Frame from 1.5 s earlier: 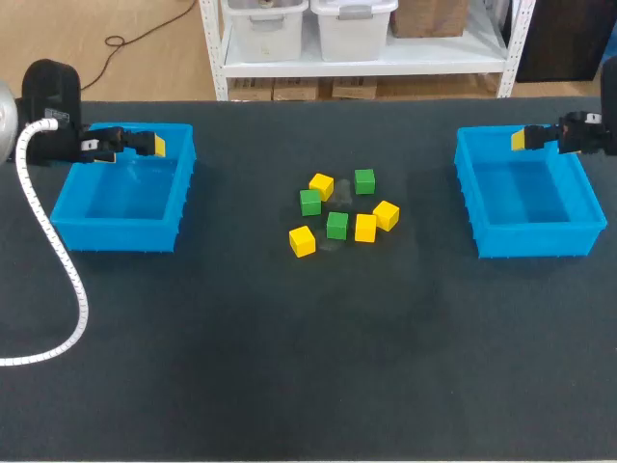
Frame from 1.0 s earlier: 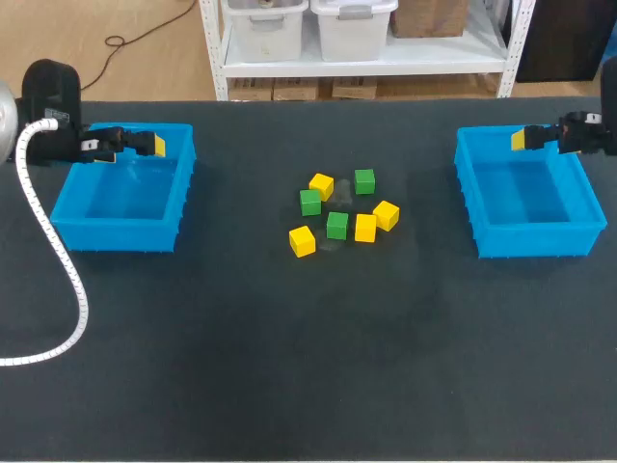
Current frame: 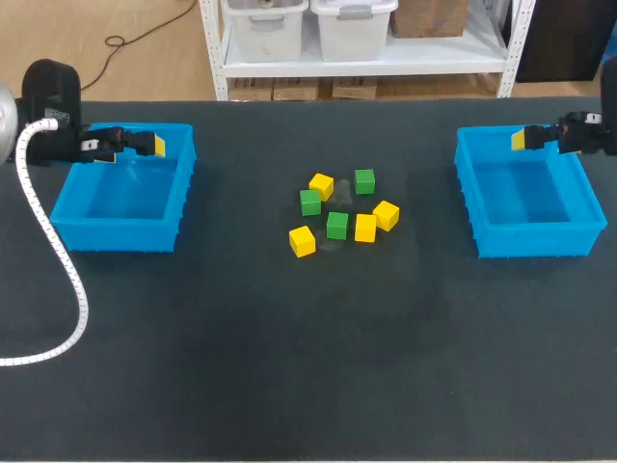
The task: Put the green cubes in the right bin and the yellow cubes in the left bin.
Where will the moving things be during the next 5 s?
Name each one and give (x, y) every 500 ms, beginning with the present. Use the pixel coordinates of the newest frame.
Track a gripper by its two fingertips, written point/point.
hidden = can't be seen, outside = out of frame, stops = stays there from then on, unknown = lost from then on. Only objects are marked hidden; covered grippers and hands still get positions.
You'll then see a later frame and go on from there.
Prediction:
robot's right gripper: (517, 144)/(560, 148) (511, 128)/(555, 126) (439, 109)/(485, 100) (360, 136)/(408, 125) (350, 175)/(396, 165) (349, 185)/(395, 176) (355, 180)/(379, 175) (374, 132)/(375, 132) (379, 140)/(380, 139) (365, 169)/(389, 153) (358, 195)/(388, 166)

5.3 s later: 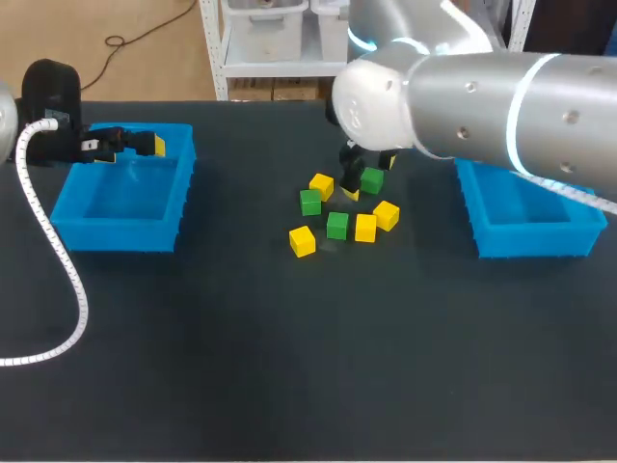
green cube: (372, 180) (372, 180) (373, 151) (458, 78) (497, 139) (490, 166) (486, 170) (486, 170) hidden hidden hidden
robot's right gripper: (354, 197)/(384, 169) (361, 190)/(382, 172) (364, 152)/(377, 143) (451, 81)/(469, 73) (495, 150)/(514, 145) (422, 131)/(470, 111) (335, 188)/(368, 154) (329, 235)/(355, 198) (324, 242)/(347, 208) (323, 241)/(346, 208) (327, 234)/(351, 201)

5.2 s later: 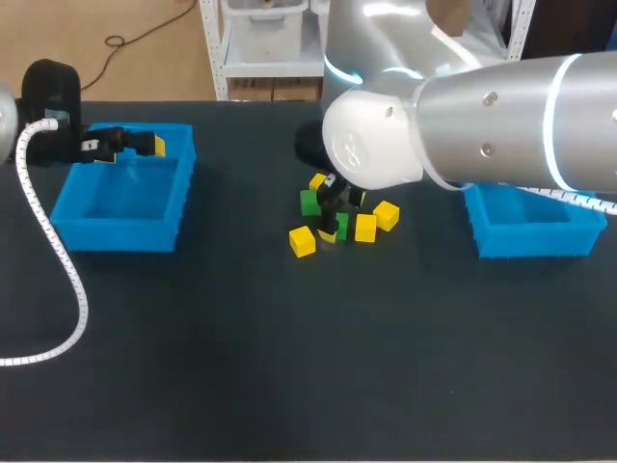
green cube: (337, 226) (337, 227) (342, 223) (380, 143) (493, 124) (508, 186) (510, 185) hidden hidden hidden hidden
robot's right gripper: (330, 238)/(354, 205) (331, 249)/(355, 216) (335, 235)/(346, 221) (367, 151)/(380, 139) (481, 132)/(500, 125) (432, 137)/(478, 123) (323, 175)/(370, 156) (286, 185)/(335, 172) (284, 199)/(333, 186) (286, 212)/(336, 201) (284, 217)/(334, 206)

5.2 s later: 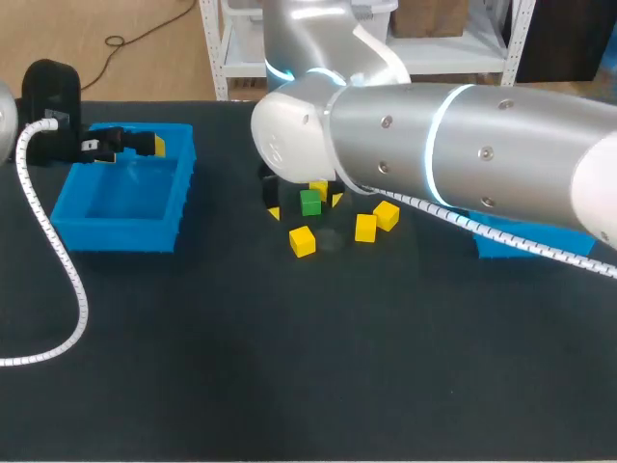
green cube: (310, 203) (306, 194) (342, 149) (432, 114) (518, 141) (515, 154) (512, 164) stops
robot's left gripper: (114, 157)/(160, 152) (114, 157)/(160, 152) (114, 157)/(160, 152) (114, 157)/(160, 152) (114, 157)/(160, 152) (114, 157)/(160, 152) (103, 152)/(150, 155) (167, 150)/(210, 168) (227, 177)/(265, 206) (257, 200)/(291, 233) (269, 211)/(300, 246)
robot's right gripper: (281, 217)/(330, 205) (295, 212)/(313, 207) (317, 149)/(335, 145) (440, 102)/(460, 103) (508, 143)/(528, 148) (491, 127)/(545, 142) stops

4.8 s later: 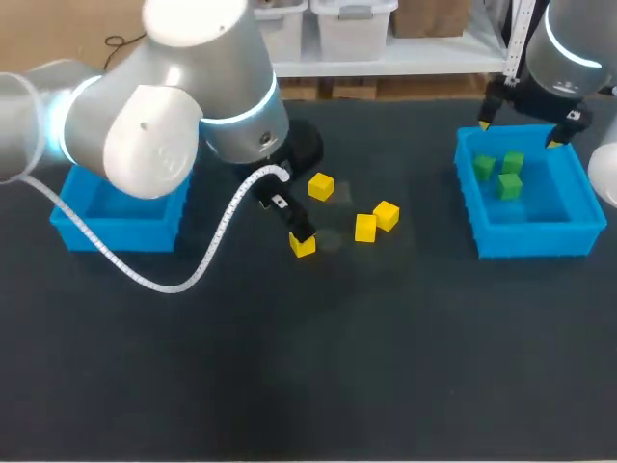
yellow cube: (302, 241) (302, 241) (299, 241) (283, 225) (242, 215) (185, 209) (128, 203) stops
robot's left gripper: (270, 205)/(302, 240) (273, 214)/(305, 248) (281, 218)/(310, 247) (284, 223)/(297, 235) (229, 167)/(246, 177) (133, 144)/(154, 151) (147, 137)/(202, 161) (234, 145)/(281, 173) (273, 147)/(317, 171) (290, 164)/(332, 188) (297, 175)/(332, 195)

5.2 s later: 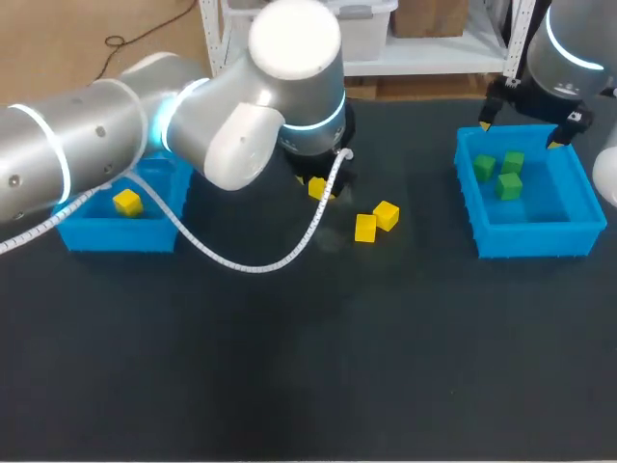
yellow cube: (128, 203) (128, 203) (128, 203) (122, 200) (114, 196) stops
yellow cube: (321, 187) (244, 163) (167, 138) (150, 175) (149, 227) stops
robot's left gripper: (306, 182)/(329, 194) (291, 153)/(306, 161) (169, 124)/(188, 130) (121, 136)/(163, 150) (217, 130)/(269, 156) (306, 179)/(342, 218) (328, 210)/(365, 246) (332, 205)/(380, 227) (335, 218)/(382, 241) (332, 214)/(379, 235) (347, 222)/(366, 231)

